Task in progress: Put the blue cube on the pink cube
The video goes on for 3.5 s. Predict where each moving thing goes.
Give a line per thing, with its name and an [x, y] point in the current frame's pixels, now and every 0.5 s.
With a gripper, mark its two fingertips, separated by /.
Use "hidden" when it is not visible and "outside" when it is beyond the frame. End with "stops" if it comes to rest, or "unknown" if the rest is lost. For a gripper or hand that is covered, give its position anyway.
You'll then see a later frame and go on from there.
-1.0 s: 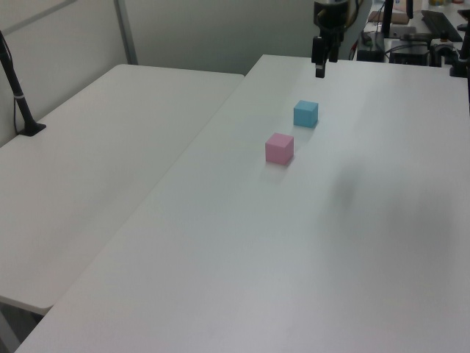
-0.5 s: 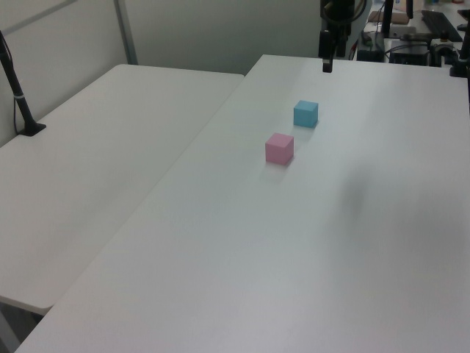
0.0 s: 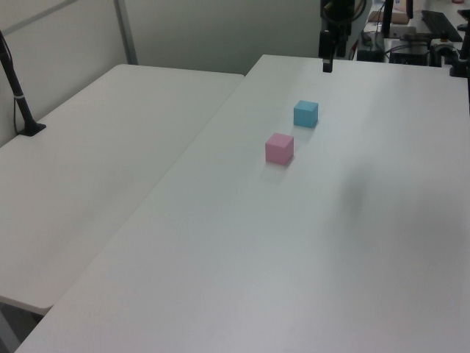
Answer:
blue cube: [305, 114] [305, 114] [305, 114] [305, 114] [305, 114] [298, 108] [285, 120] [283, 131]
gripper: [340, 57]/[328, 72] [331, 62]/[319, 76] [326, 87]/[314, 101] [323, 98]/[311, 113] [318, 103]/[306, 118] [305, 105]/[296, 114] [289, 114]/[280, 123] [288, 125]/[277, 136]

